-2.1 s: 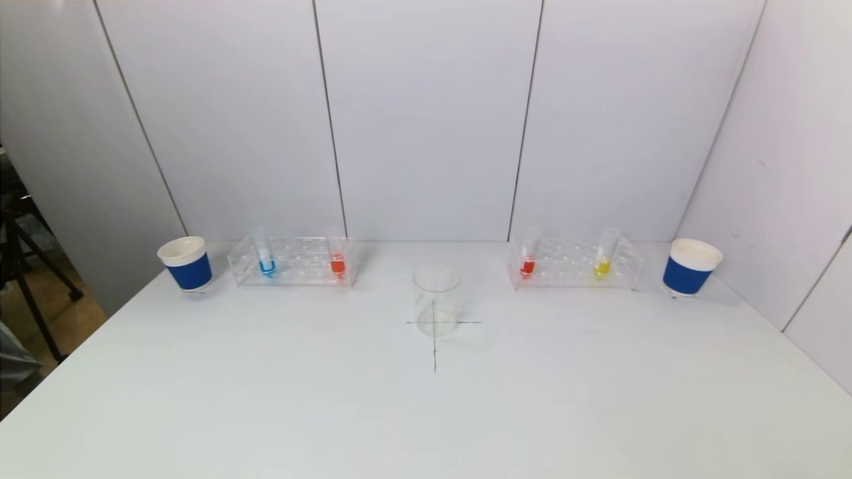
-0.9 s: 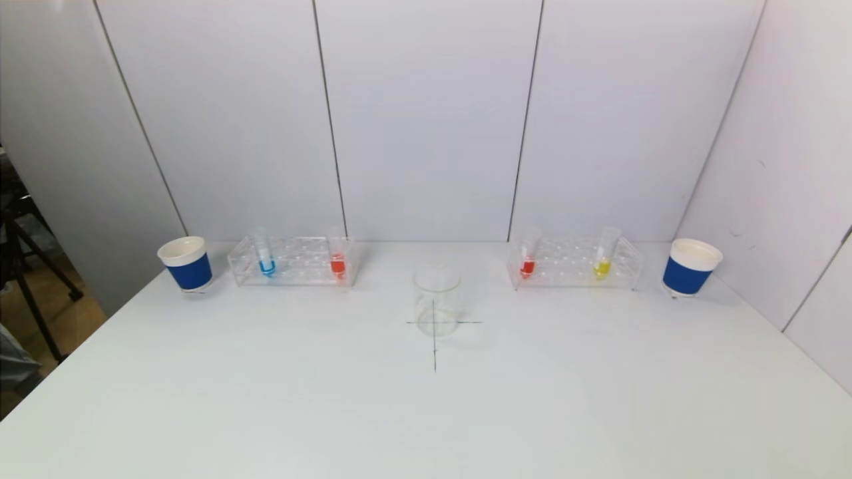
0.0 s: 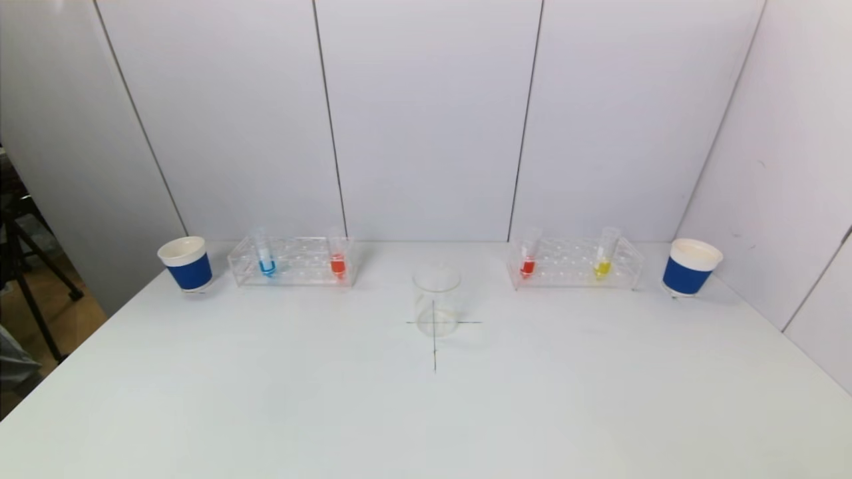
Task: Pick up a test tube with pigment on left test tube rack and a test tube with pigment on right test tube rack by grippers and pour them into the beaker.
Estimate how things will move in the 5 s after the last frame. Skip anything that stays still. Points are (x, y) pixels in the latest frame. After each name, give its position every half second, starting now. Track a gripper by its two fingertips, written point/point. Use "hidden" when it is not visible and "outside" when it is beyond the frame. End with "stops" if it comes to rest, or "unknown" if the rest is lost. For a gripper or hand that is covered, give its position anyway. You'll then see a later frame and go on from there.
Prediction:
robot's left gripper: outside outside/(88, 273) (134, 231)/(215, 243) (238, 245)/(303, 253) (285, 244)/(340, 250) (297, 245)/(349, 249) (298, 240)/(348, 243) (299, 236)/(348, 239) (300, 237)/(349, 240) (303, 234)/(351, 237) (304, 231)/(352, 235)

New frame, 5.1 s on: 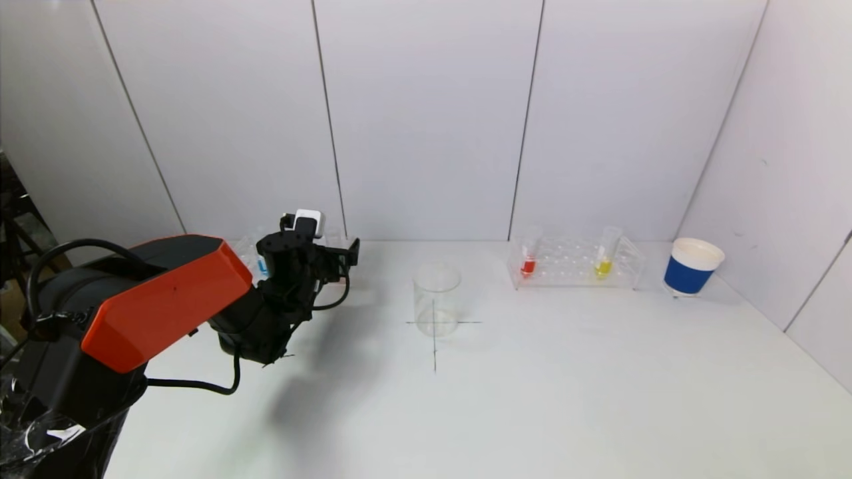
test tube with red pigment: (337, 257) (337, 257) (337, 257) (337, 257) (337, 257) (337, 257) (337, 257) (329, 227) (321, 197) (324, 173) (349, 162)
robot's left gripper: (305, 231)/(353, 234) (307, 231)/(355, 235) (307, 231)/(355, 235) (308, 231)/(355, 235) (312, 231)/(355, 235) (328, 232)/(340, 233) (328, 232)/(339, 233) (324, 223)/(335, 223) (313, 188)/(325, 189) (303, 135)/(317, 136) (338, 118)/(352, 120)

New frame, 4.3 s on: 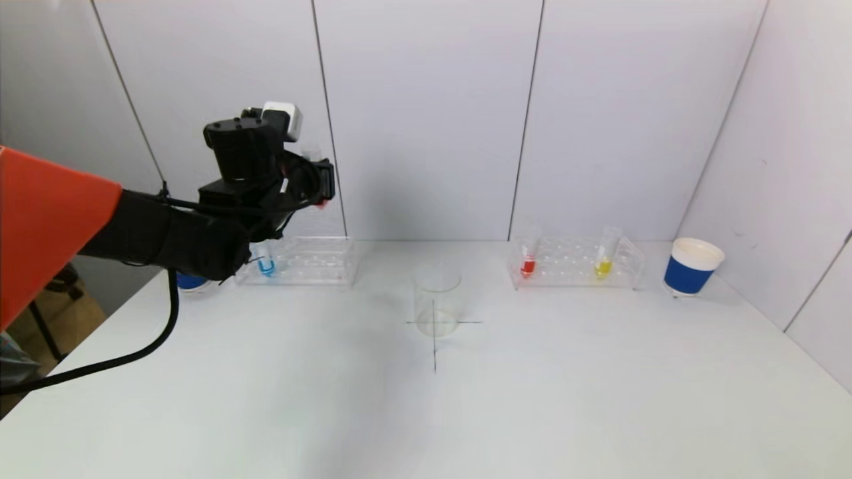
test tube with red pigment: (315, 177) (340, 166) (365, 155) (385, 151) (403, 161) (413, 186) (420, 194) (425, 199) (428, 206) (429, 212) (428, 218)
robot's left gripper: (305, 153)/(318, 154) (319, 114)/(333, 115) (364, 123)/(377, 129) (389, 121)/(398, 129) (410, 135)/(415, 146) (422, 165)/(425, 178) (425, 175)/(428, 188) (436, 177)/(439, 191) (437, 189)/(439, 202) (438, 196)/(440, 209) (438, 205)/(439, 218)

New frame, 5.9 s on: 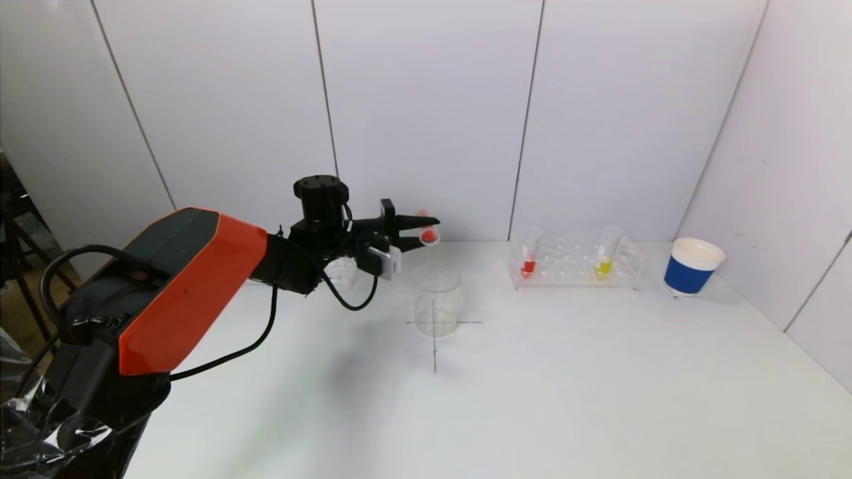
test tube with red pigment: (426, 228) (426, 228) (425, 229) (425, 230) (427, 227) (429, 224) (427, 217) (423, 209) (389, 167) (342, 152) (274, 145)
robot's left gripper: (438, 217)/(437, 229) (437, 223)/(436, 235) (436, 224)/(435, 236) (437, 223)/(435, 234) (438, 220)/(435, 230) (441, 218)/(438, 228) (441, 214)/(438, 224) (436, 204)/(433, 215) (404, 147)/(408, 160) (343, 116)/(352, 127) (264, 110)/(278, 116)

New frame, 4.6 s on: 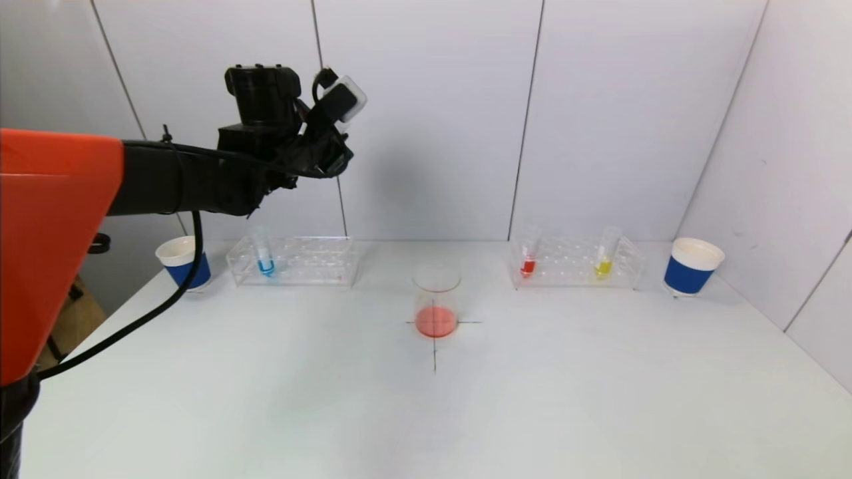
test tube with red pigment: (333, 150) (258, 145) (169, 160) (157, 182) (159, 202) (166, 218) (173, 234) (177, 245) (178, 251) (179, 257) (180, 260)
robot's left gripper: (332, 114)/(342, 124) (245, 109)/(260, 113) (161, 125)/(179, 127) (138, 148)/(155, 149) (142, 172)/(157, 173) (159, 195)/(173, 195) (166, 208)/(179, 208) (166, 215)/(179, 214) (162, 215)/(175, 215) (153, 217)/(187, 216) (136, 214)/(194, 212)

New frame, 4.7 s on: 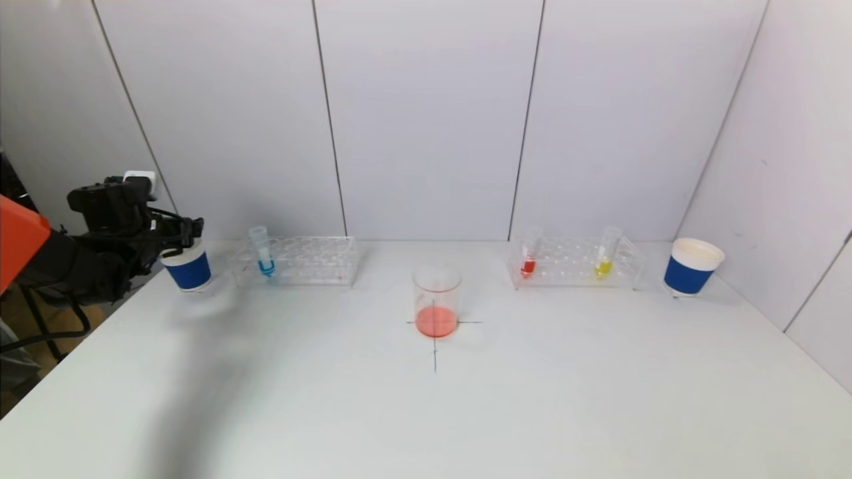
robot's left gripper: (142, 217)/(194, 215) (130, 208)/(190, 206) (115, 177)/(182, 176) (111, 156)/(192, 161) (10, 206)/(123, 208) outside/(19, 271) outside outside outside outside outside

